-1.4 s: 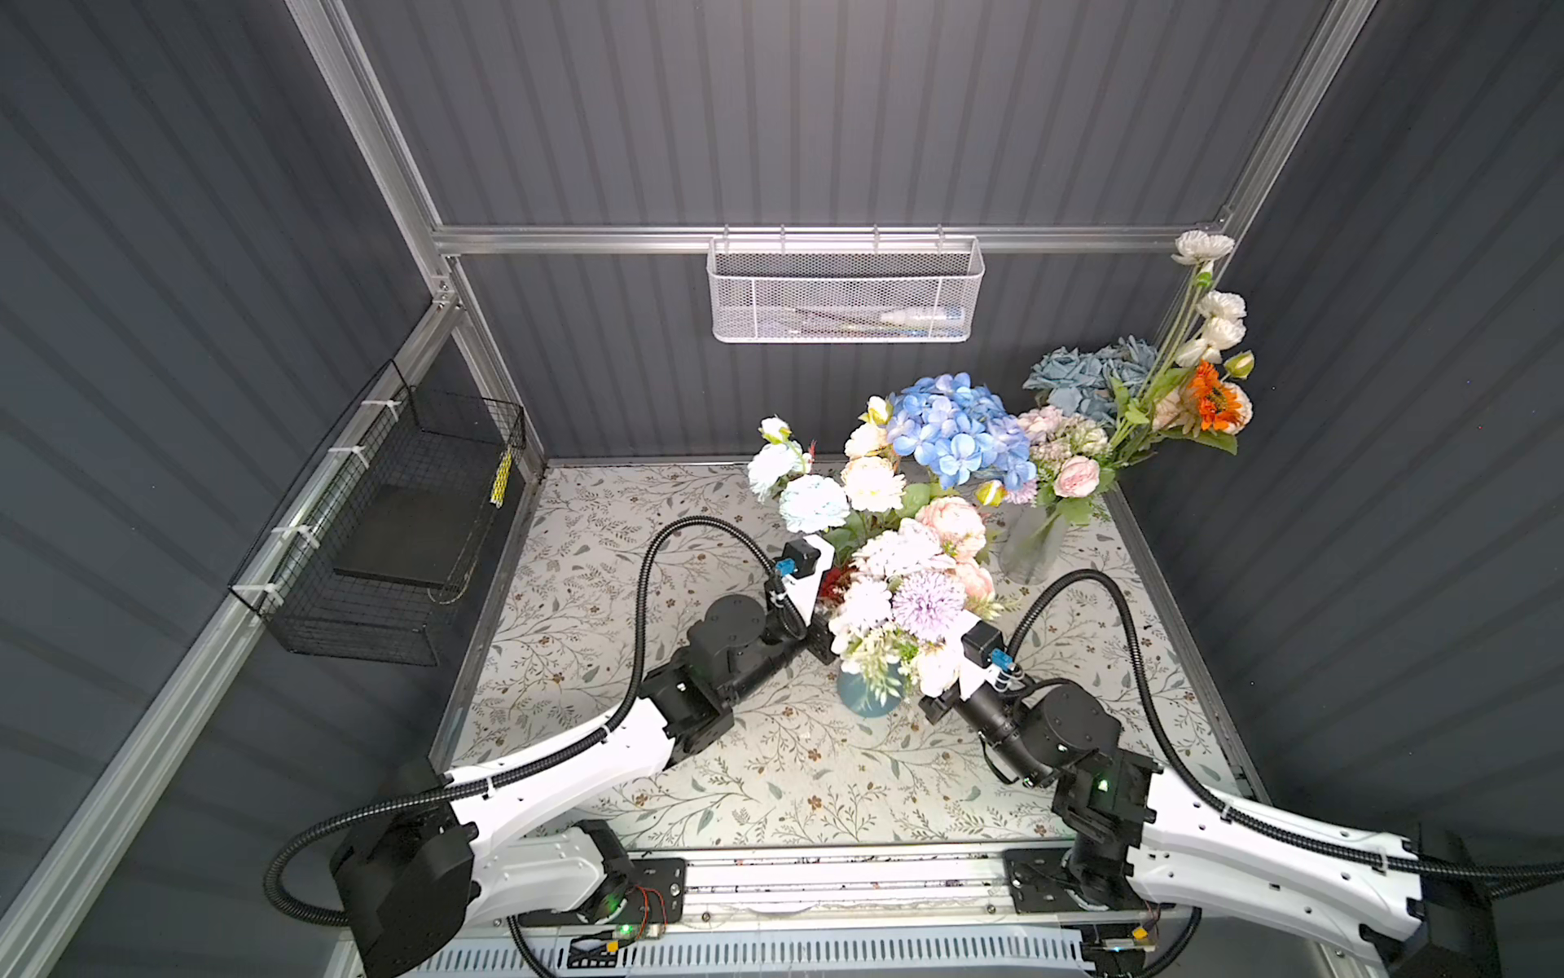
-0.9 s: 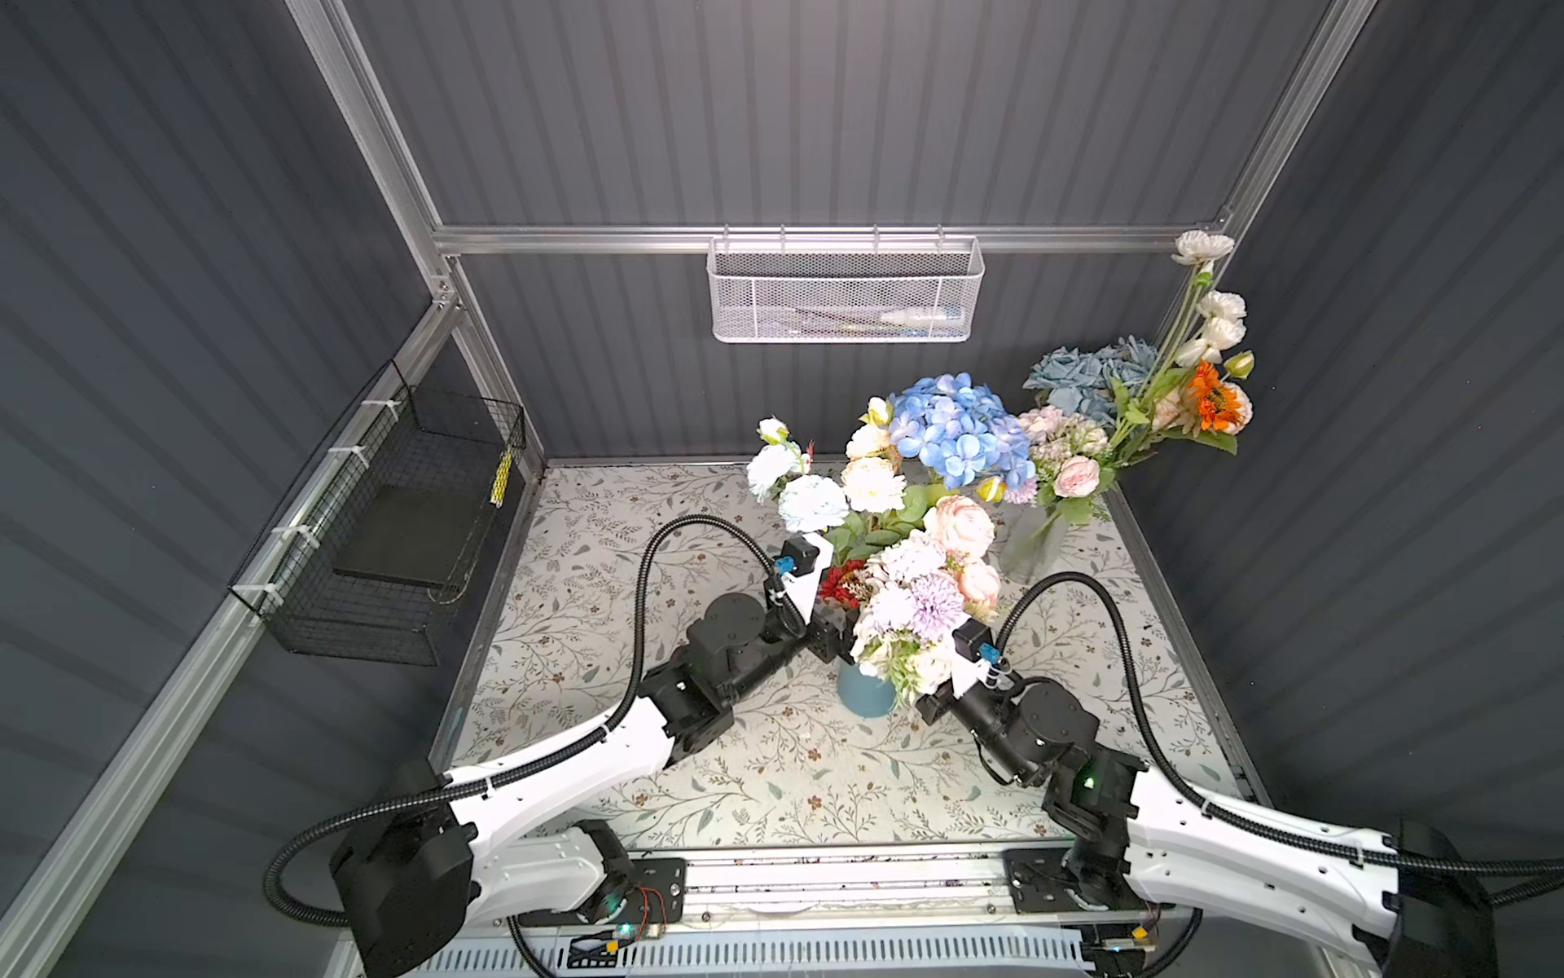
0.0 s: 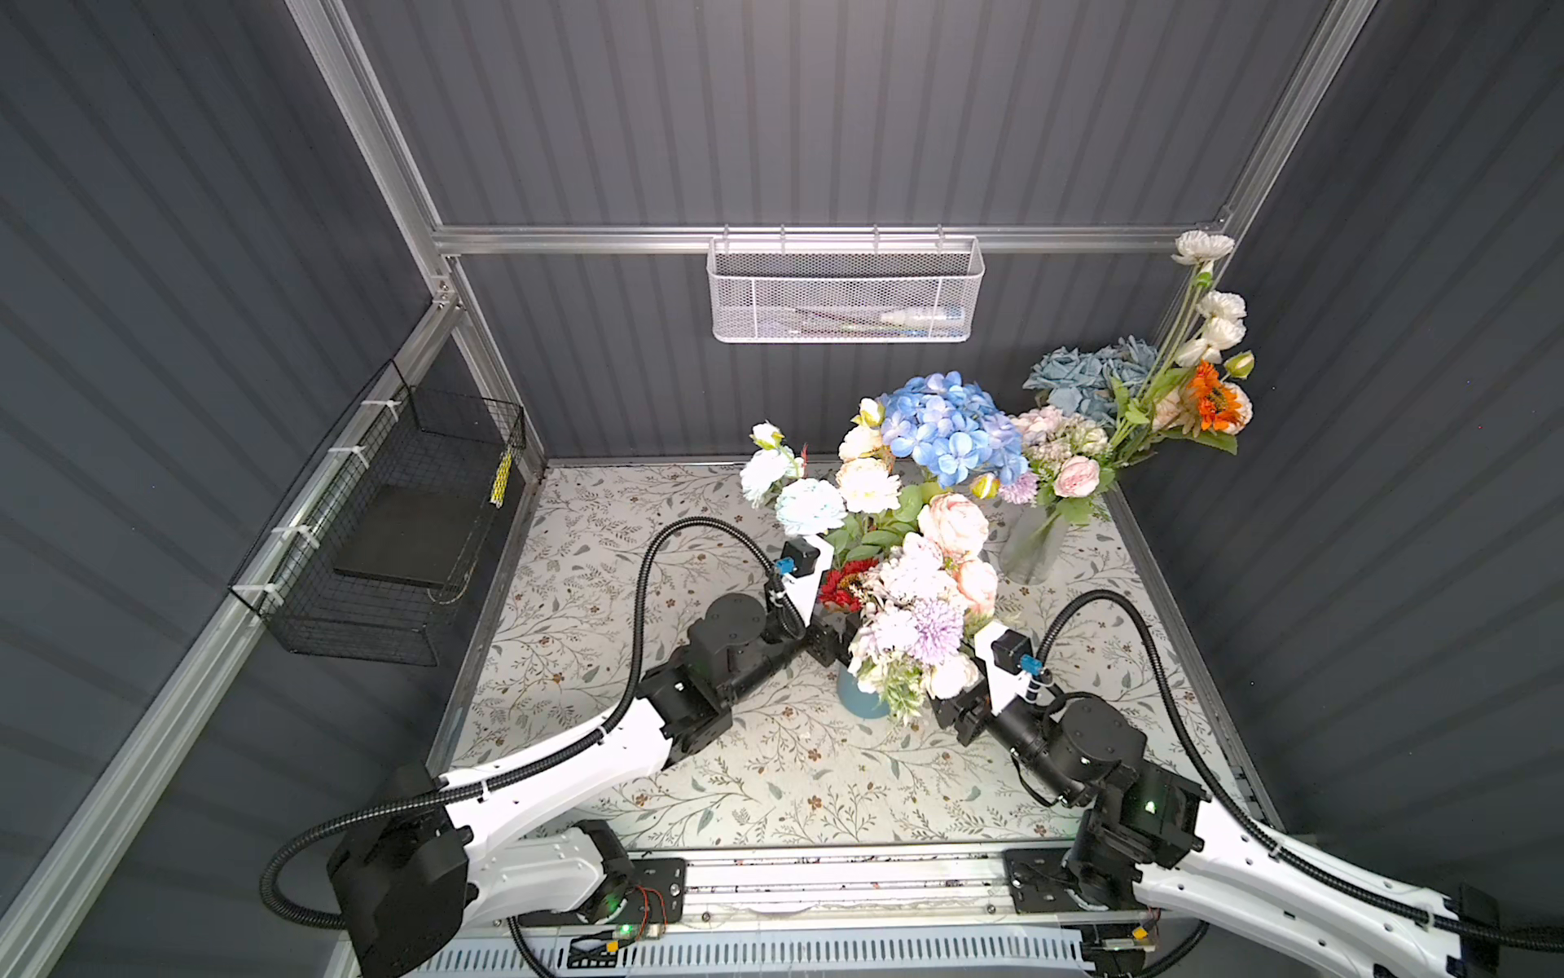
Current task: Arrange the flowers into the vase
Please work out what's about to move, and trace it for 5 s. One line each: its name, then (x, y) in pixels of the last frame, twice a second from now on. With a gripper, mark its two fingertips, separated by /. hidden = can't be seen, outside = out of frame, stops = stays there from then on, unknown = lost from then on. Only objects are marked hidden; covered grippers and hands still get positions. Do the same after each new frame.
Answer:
teal vase: (870, 675) (870, 675) (870, 675) (869, 672) (866, 668) (862, 663) (855, 654) (842, 633) (829, 612) (819, 593) (815, 580)
white and lilac flower bunch: (916, 631) (916, 638) (914, 638) (907, 623) (896, 612) (863, 601) (820, 581) (800, 550) (780, 519) (790, 512) (815, 522)
mixed bouquet with blue hydrangea: (889, 504) (889, 504) (889, 504) (894, 493) (898, 487) (872, 477) (831, 461) (806, 444) (782, 427) (792, 422) (820, 424)
left gripper: (863, 626)/(855, 650) (824, 611)/(845, 633) (765, 631)/(804, 643) (773, 622)/(812, 632) (777, 619)/(816, 628) (775, 622)/(810, 637) (771, 619)/(801, 641) (766, 586)/(797, 607) (760, 554)/(793, 573) (759, 533)/(791, 552) (760, 523)/(789, 540)
right gripper: (921, 692)/(943, 667) (907, 704)/(931, 677) (894, 702)/(924, 677) (868, 688)/(903, 660) (854, 679)/(892, 650) (842, 667)/(882, 640) (828, 648)/(870, 624) (813, 623)/(856, 601) (798, 599)/(841, 579) (796, 584)/(837, 563) (803, 578)/(840, 556)

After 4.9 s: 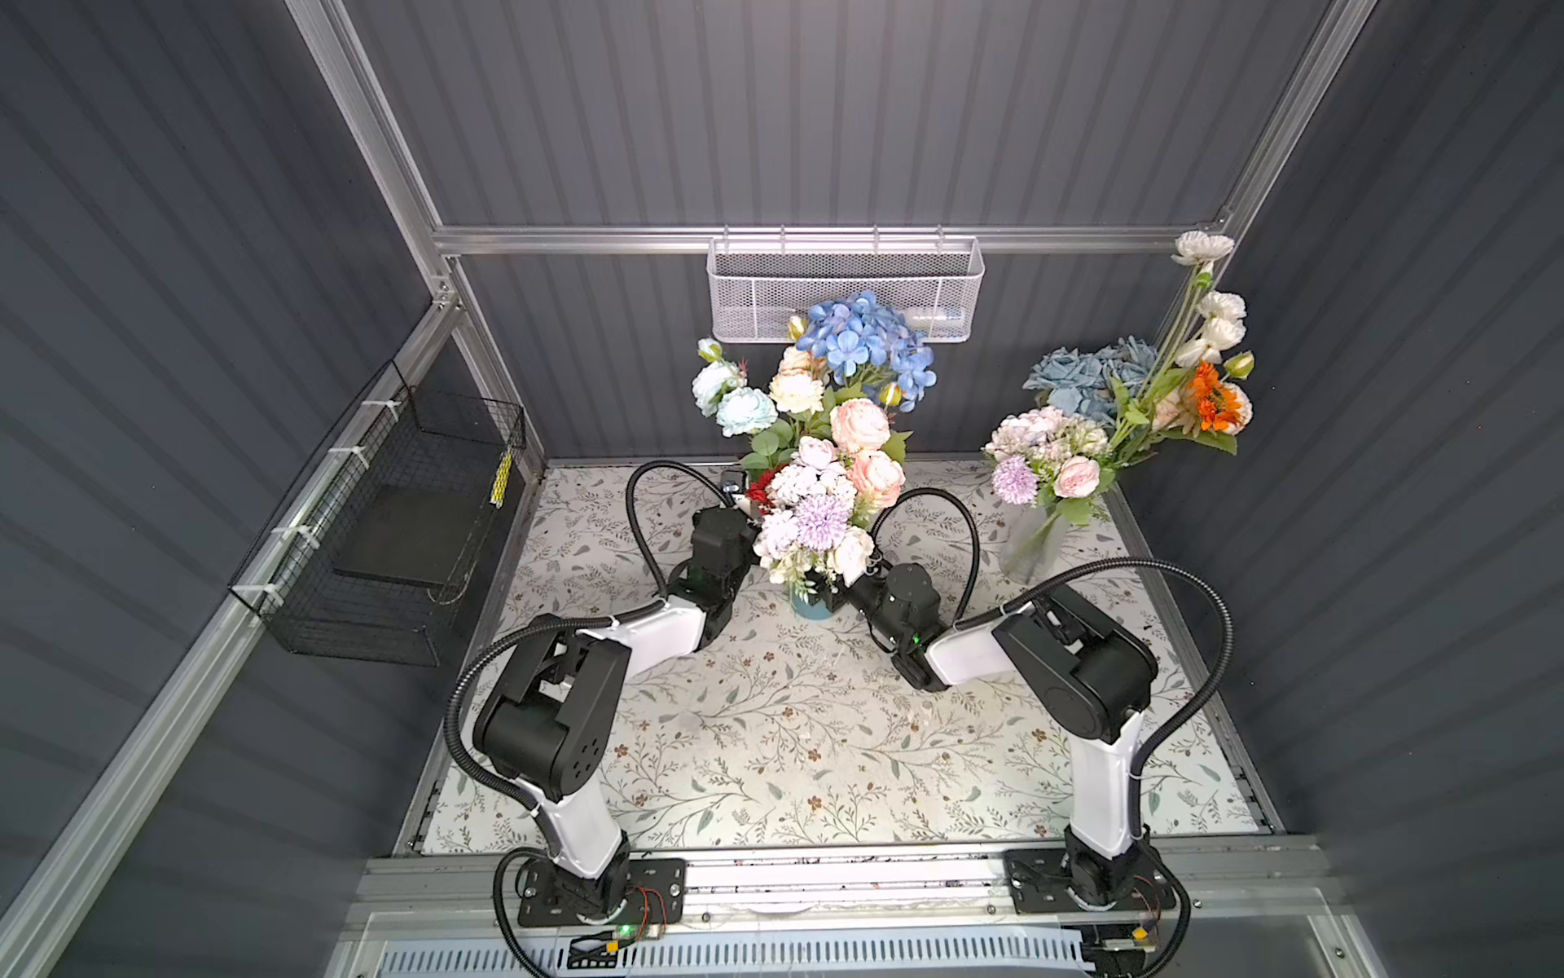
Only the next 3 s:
left gripper: (760, 523)/(789, 540) (760, 523)/(789, 540) (758, 528)/(787, 545) (738, 553)/(767, 560) (703, 565)/(736, 571) (668, 577)/(704, 583) (633, 589)/(672, 594)
right gripper: (802, 577)/(838, 555) (809, 584)/(845, 560) (819, 594)/(858, 575) (882, 589)/(934, 575) (929, 588)/(976, 575) (975, 588)/(1018, 576) (1021, 587)/(1061, 577)

